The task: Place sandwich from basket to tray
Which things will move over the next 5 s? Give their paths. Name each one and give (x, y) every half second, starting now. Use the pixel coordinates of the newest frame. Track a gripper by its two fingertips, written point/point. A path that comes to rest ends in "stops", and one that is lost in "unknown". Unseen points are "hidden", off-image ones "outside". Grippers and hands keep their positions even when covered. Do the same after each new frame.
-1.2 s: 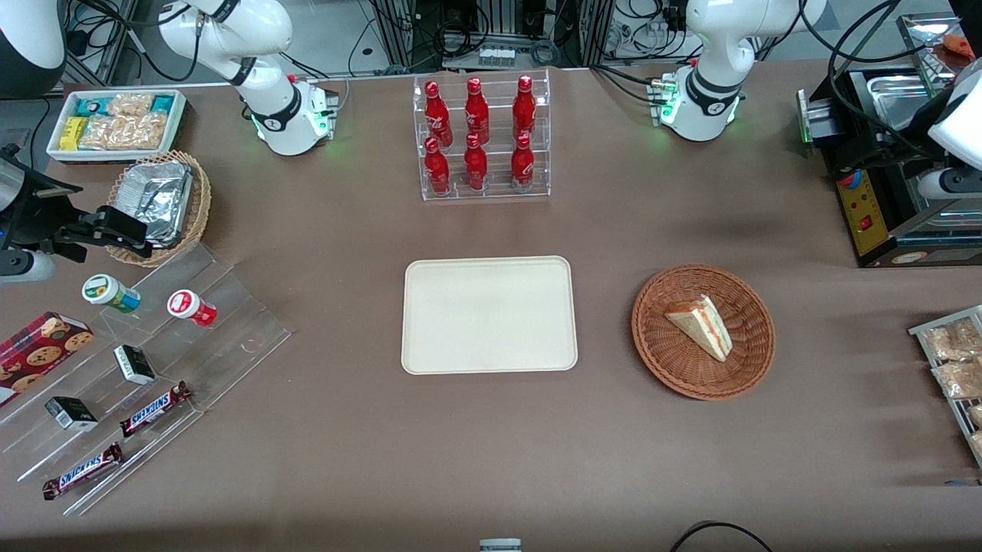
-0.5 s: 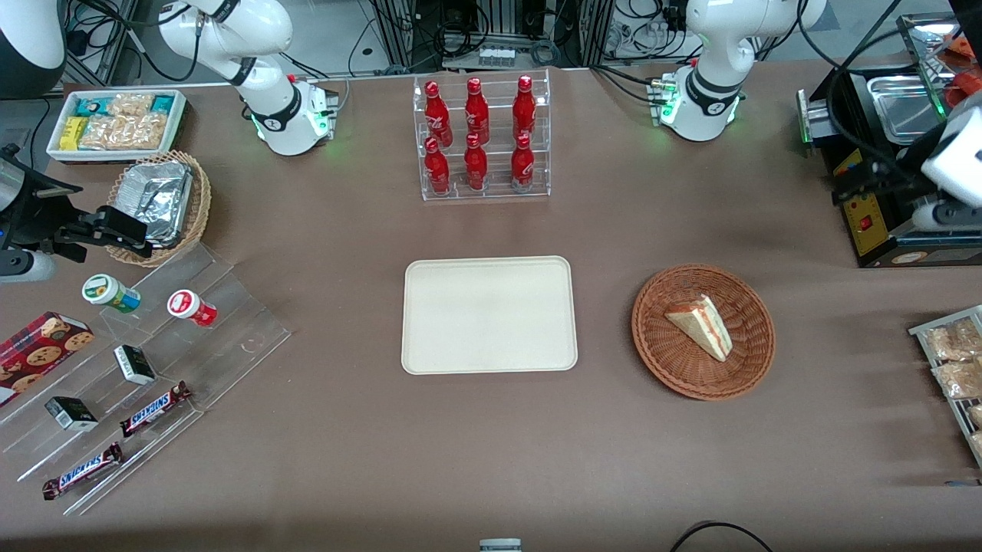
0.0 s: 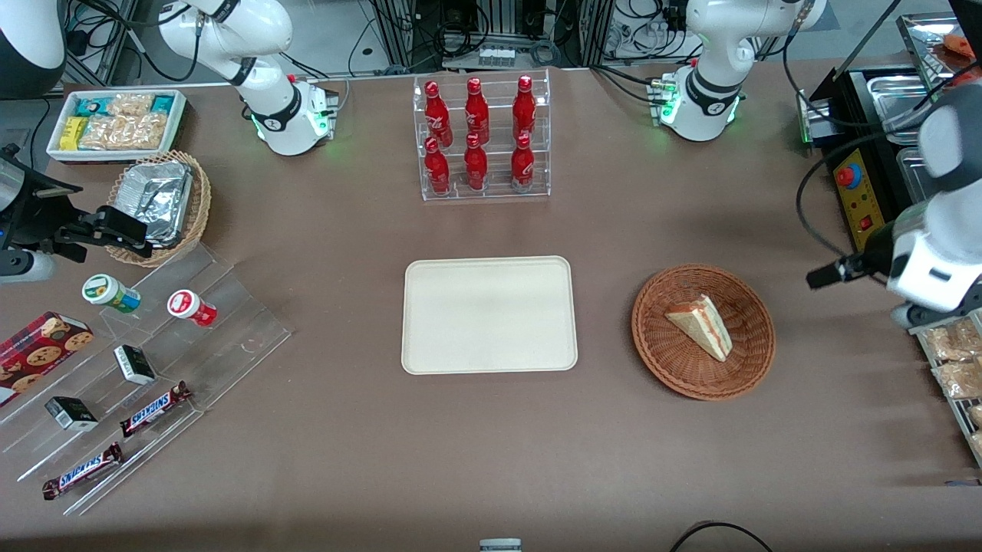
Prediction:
triangular sandwich: (700, 327) (700, 327) (700, 327) (700, 327) (700, 327) (702, 330) (686, 317) (614, 318) (542, 327) (517, 325) (512, 320)
gripper: (813, 279)/(865, 263) (764, 318)/(798, 287) (713, 325)/(740, 293) (699, 328)/(724, 296) (694, 328)/(714, 302) (702, 322)/(706, 316) (693, 306)/(699, 300) (606, 296)/(615, 292) (535, 307)/(543, 304) (509, 305)/(517, 303) (508, 303)/(517, 301)

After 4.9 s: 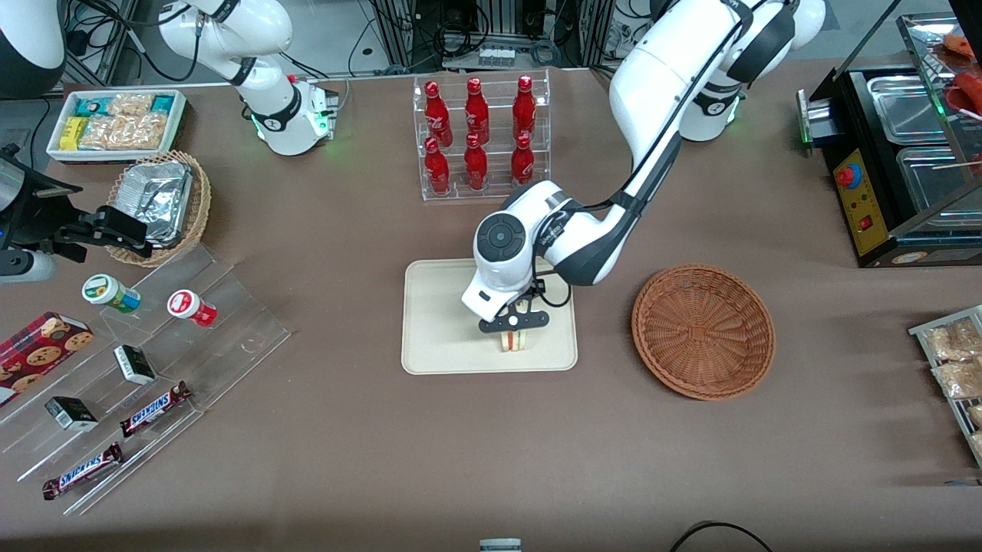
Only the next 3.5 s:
gripper: (509, 303)/(517, 302) (504, 304)/(522, 301) (497, 304)/(540, 297) (584, 295)/(635, 278) (695, 270)/(752, 251) (768, 238)/(828, 223) (811, 211)/(874, 202) (864, 193)/(928, 184)

